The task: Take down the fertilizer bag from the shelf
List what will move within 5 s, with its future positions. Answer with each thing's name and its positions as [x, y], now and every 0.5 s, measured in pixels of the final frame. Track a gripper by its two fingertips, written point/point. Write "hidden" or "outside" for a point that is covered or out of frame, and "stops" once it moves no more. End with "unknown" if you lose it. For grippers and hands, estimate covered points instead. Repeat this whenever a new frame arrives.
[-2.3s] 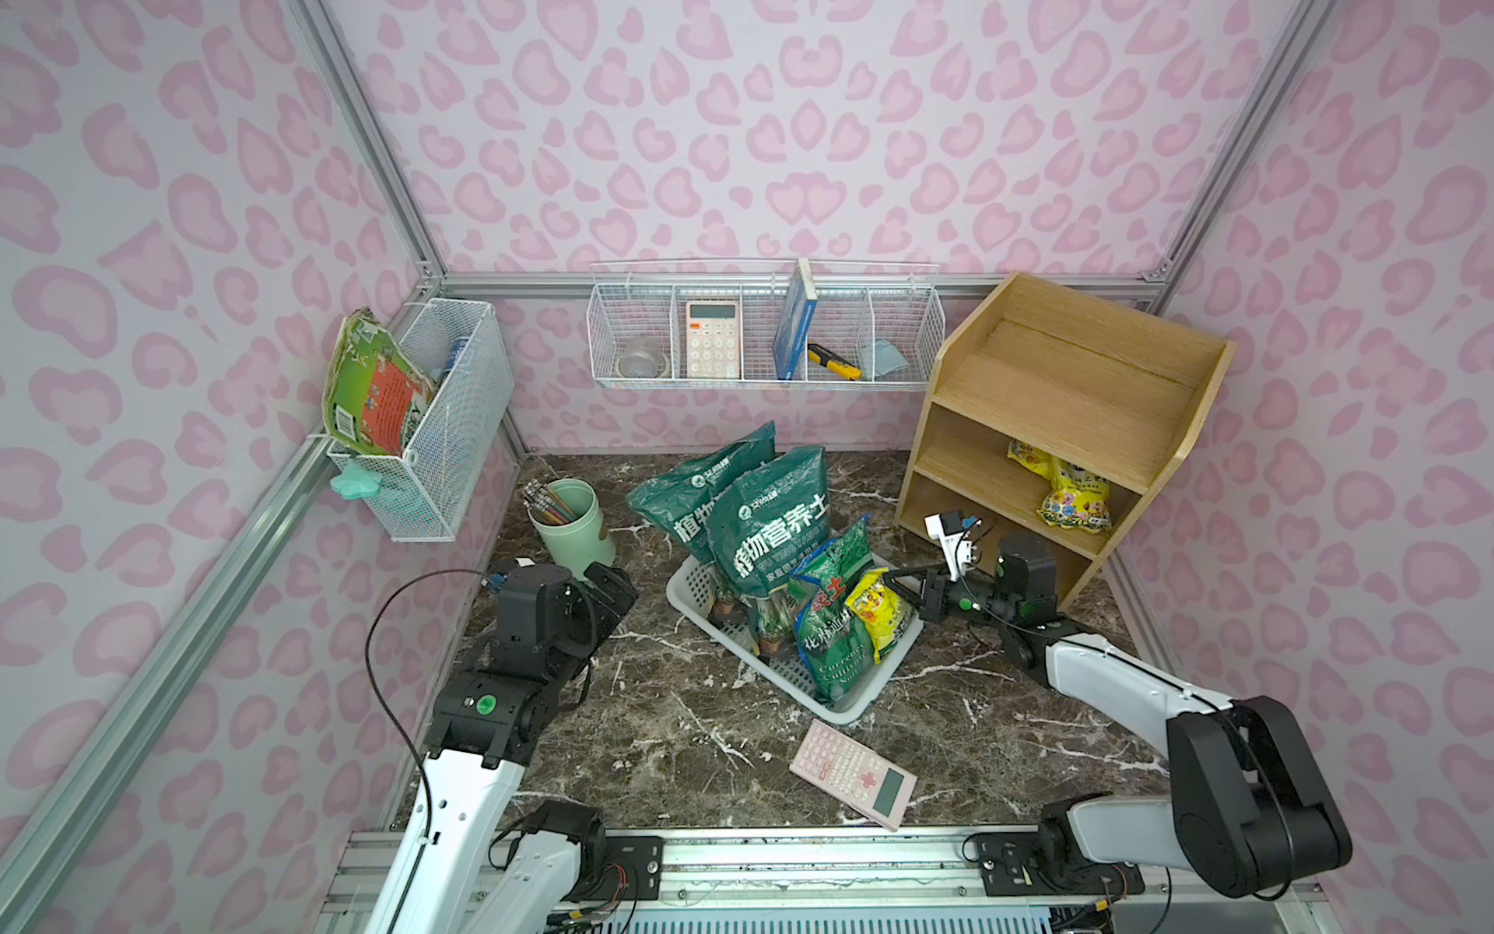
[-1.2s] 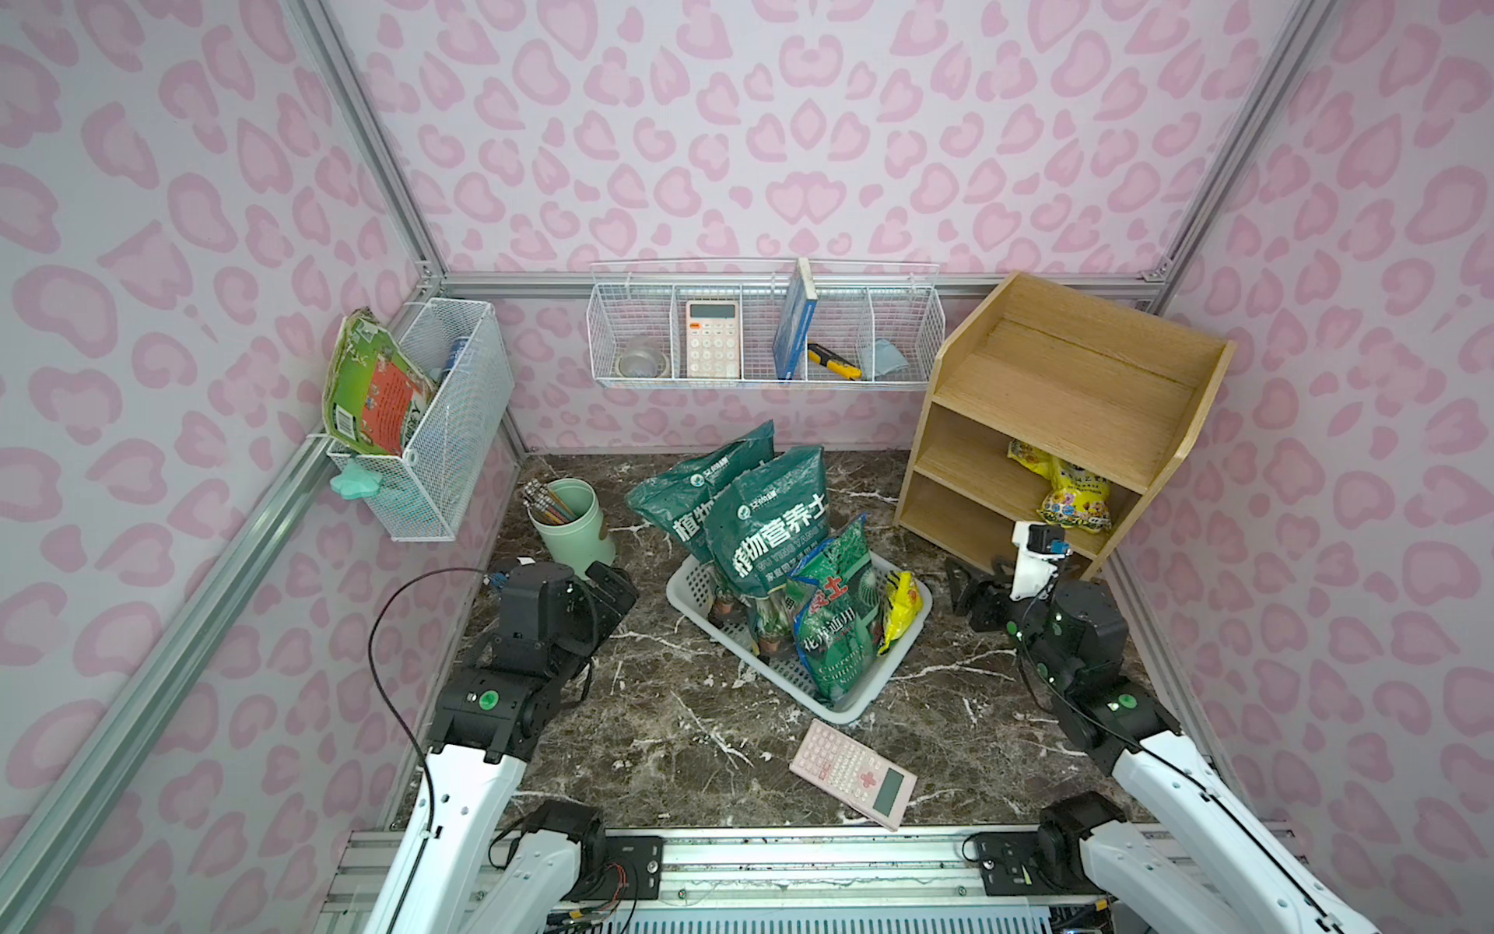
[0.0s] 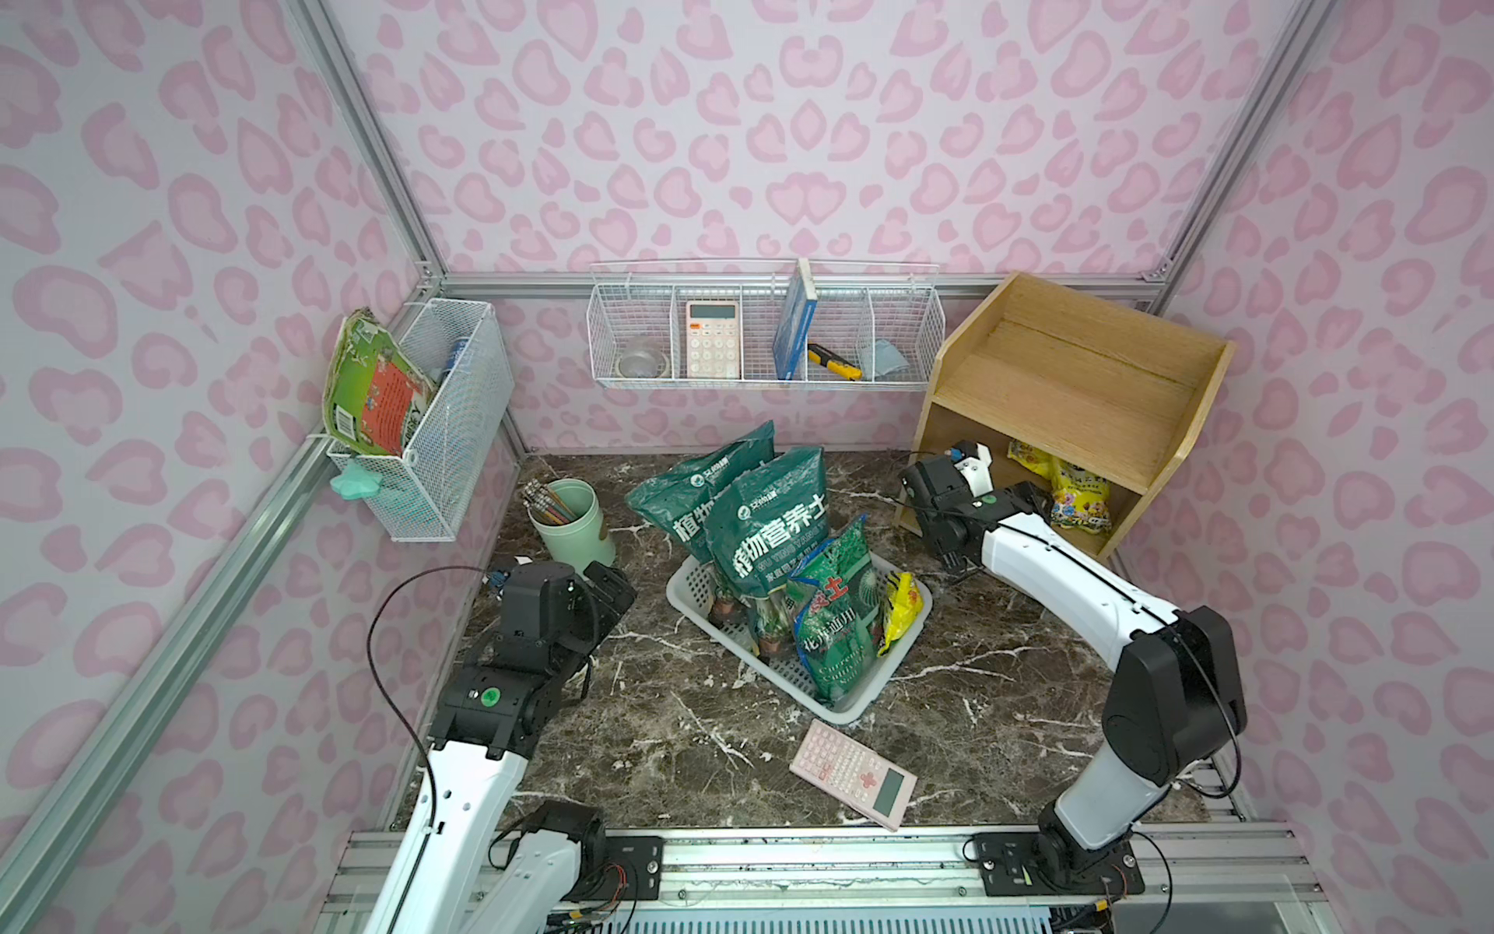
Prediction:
yellow fertilizer bag: [1076, 495] [1076, 495] [1076, 493] [1025, 487] [933, 522] [920, 593] [902, 606] [899, 609] [865, 643] [849, 661] [843, 665]
robot's right gripper: [1006, 515]/[1050, 499] [1018, 515]/[1051, 501] [1050, 516]/[1064, 512] [1026, 516]/[1029, 515] [1000, 519]/[1005, 518] [928, 581]/[931, 578] [916, 604]/[919, 601] [901, 599]/[902, 596] [873, 621]/[873, 617] [834, 662]/[833, 659] [803, 673]/[811, 626]

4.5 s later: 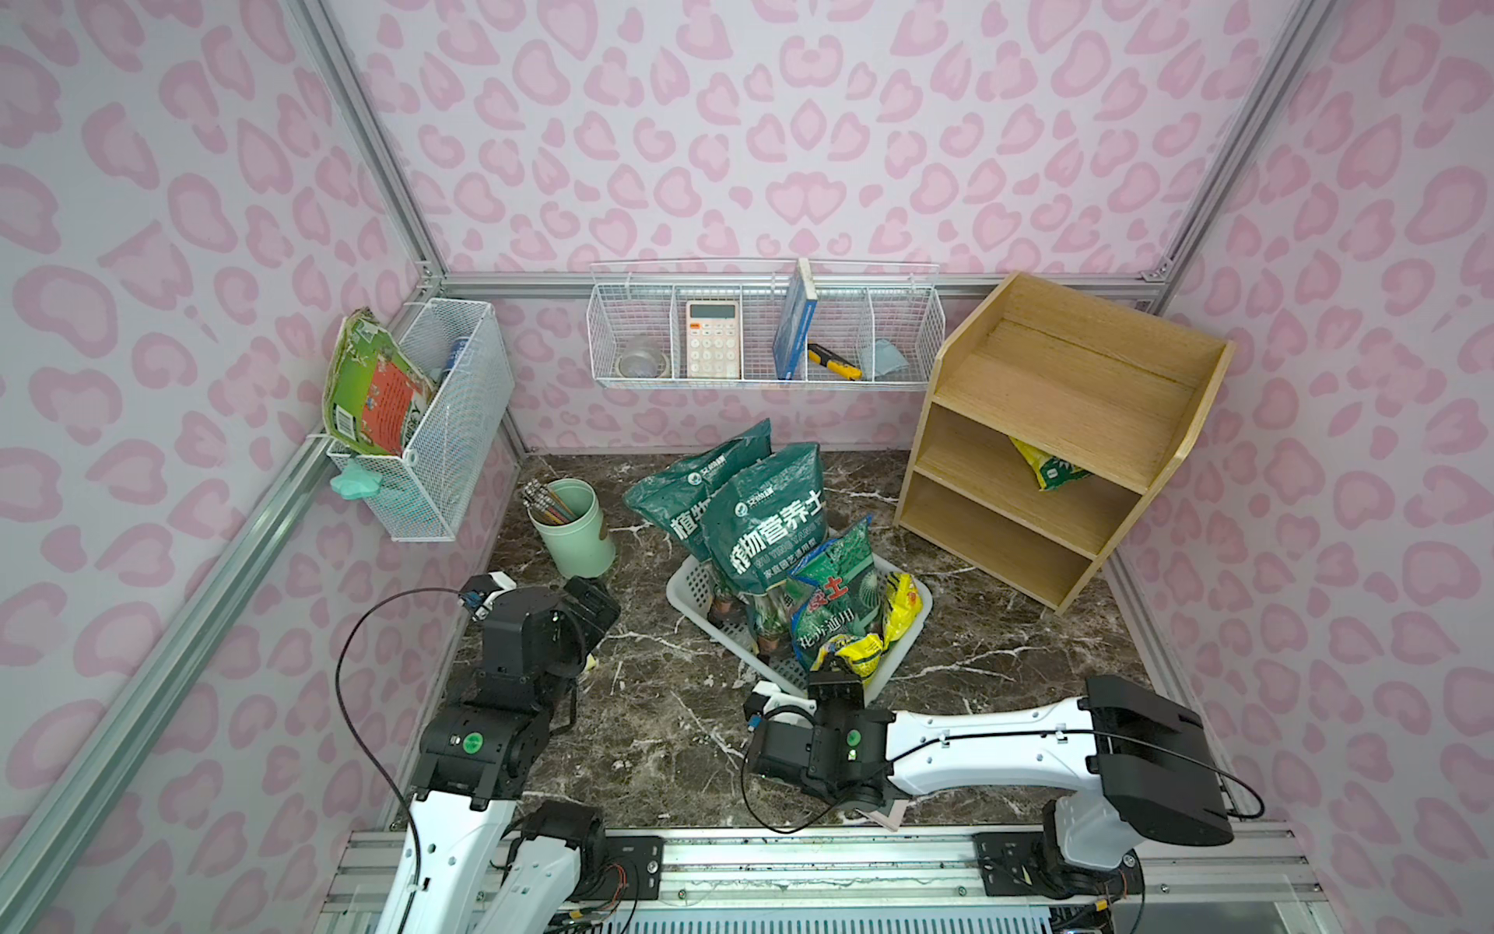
robot's right gripper: [834, 661]/[834, 658] [806, 671]/[812, 632] [869, 600]/[905, 557] [976, 555]/[1019, 527] [1002, 536]/[1034, 517] [1023, 519]/[1059, 500] [1025, 503]/[1057, 483] [1036, 498]/[1067, 478] [1037, 492]/[1070, 474] [1025, 485]/[1062, 471] [1026, 484]/[1059, 473]

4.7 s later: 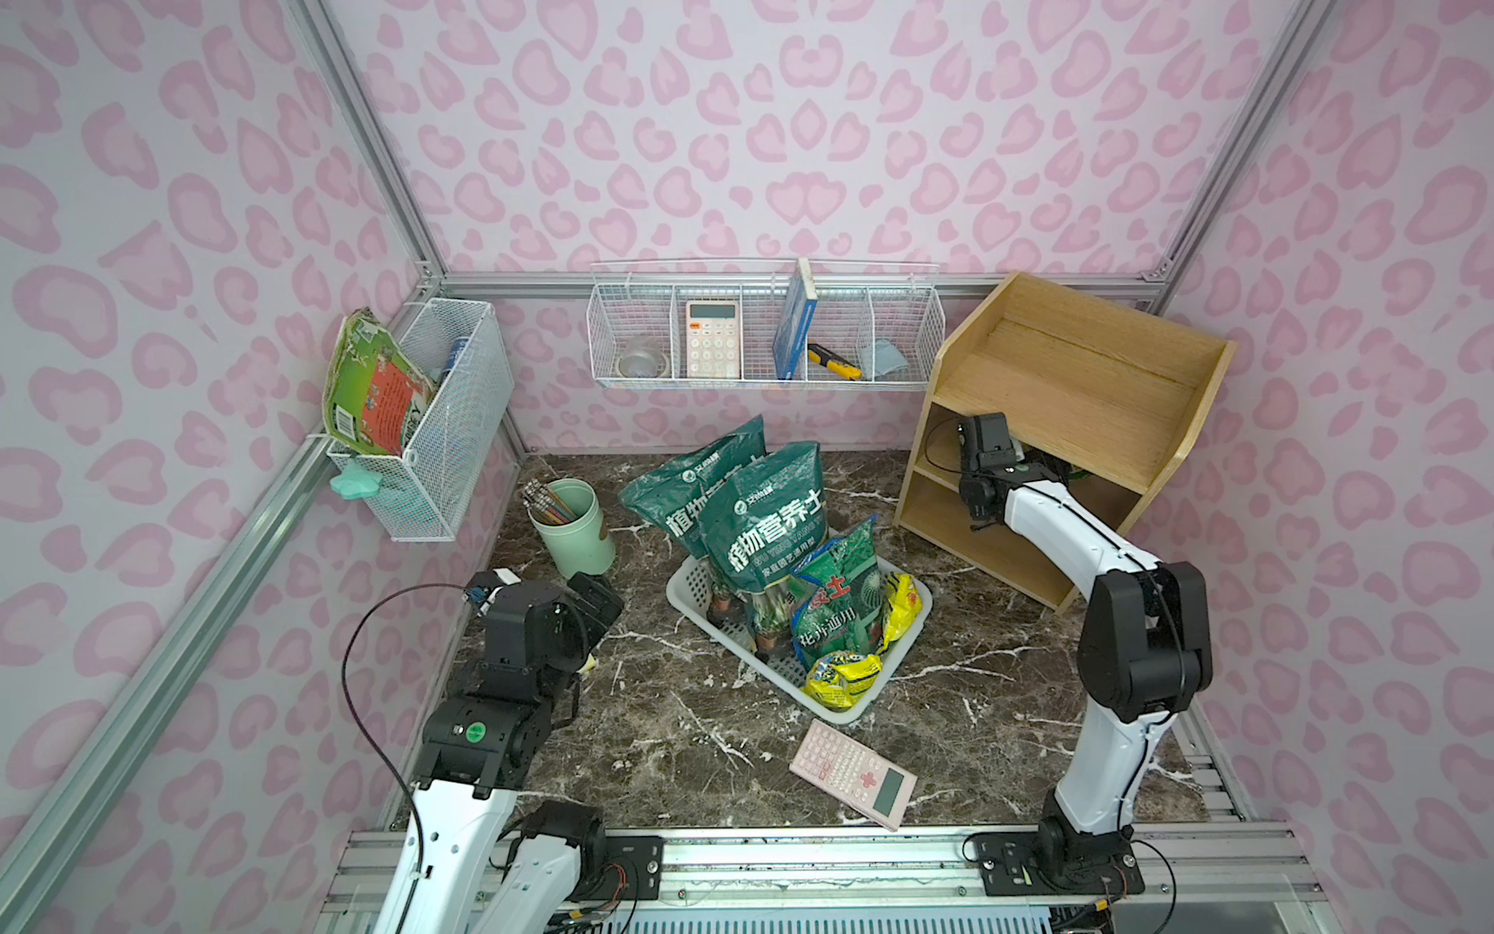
robot's right gripper: [1027, 486]/[1063, 473] [1028, 480]/[1033, 478] [1049, 502]/[1065, 497] [1065, 521]/[1091, 502] [1069, 515]/[1096, 486] [1071, 516]/[1101, 490] [1034, 505]/[1062, 480] [998, 476]/[1026, 450] [1027, 459]/[1028, 458] [981, 489]/[982, 488] [911, 527]/[913, 525]

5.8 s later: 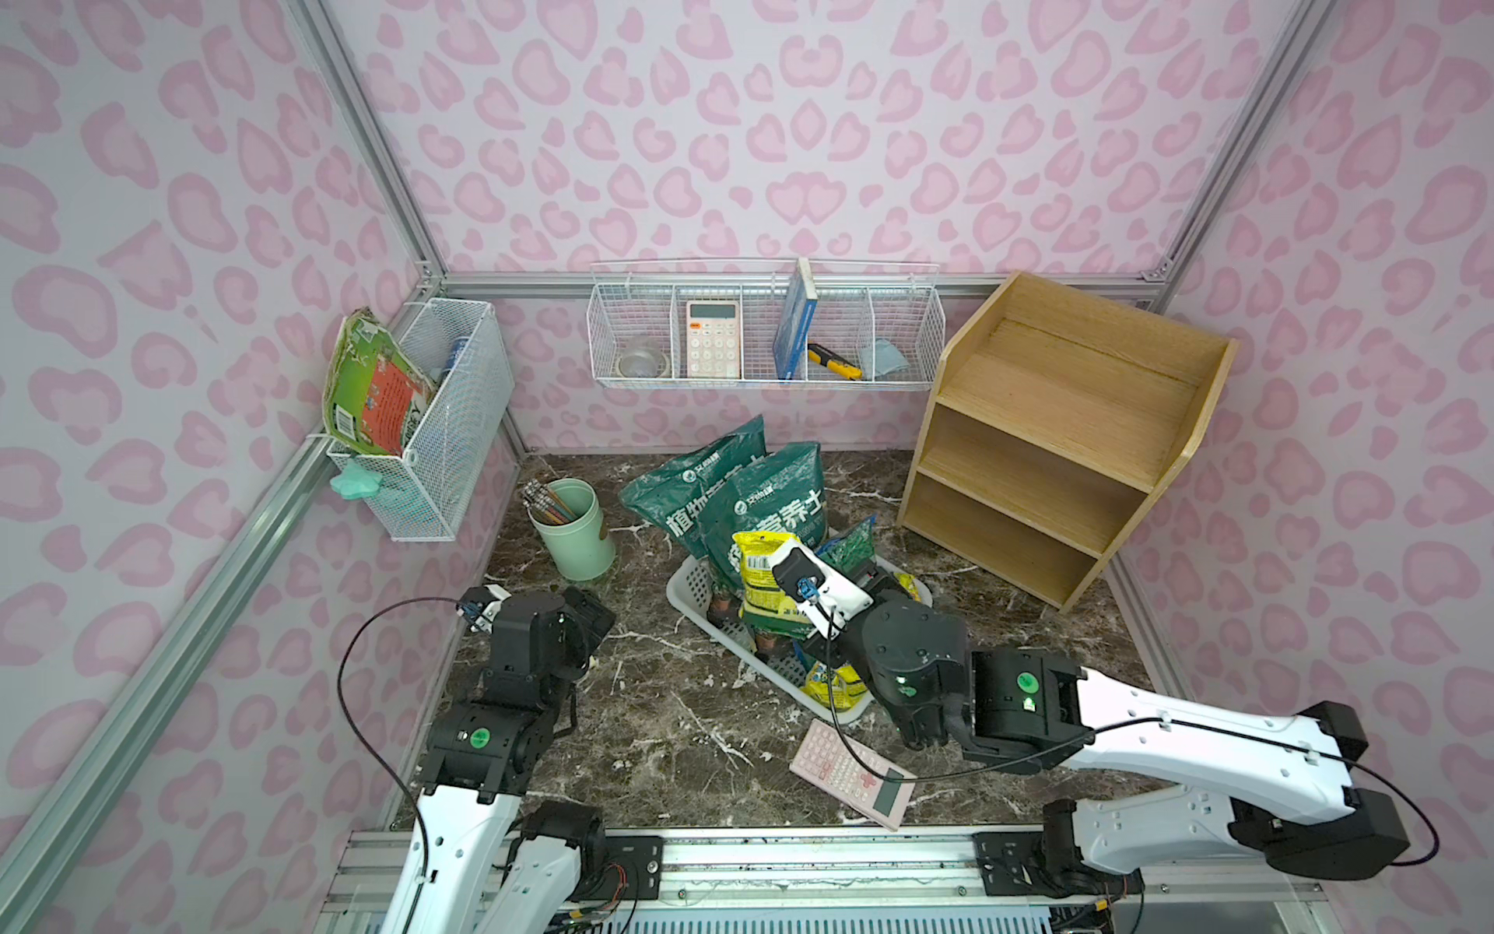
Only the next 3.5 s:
yellow and green fertilizer bag: [775, 581] [761, 594] [749, 618] [759, 633] [766, 640] stops
robot's left gripper: [549, 649]/[593, 595] [550, 649]/[593, 594] [550, 649]/[593, 594] [551, 649]/[594, 594] [546, 666]/[586, 615] [523, 635]/[568, 595] [528, 613]/[581, 584] [572, 580]/[624, 570]
robot's right gripper: [806, 556]/[808, 554] [777, 579]/[779, 577] [759, 612]/[761, 610] [774, 636]/[776, 635] [807, 581]/[872, 544] [1042, 586]/[1111, 603] [1025, 593]/[1087, 608] [988, 569]/[1048, 569]

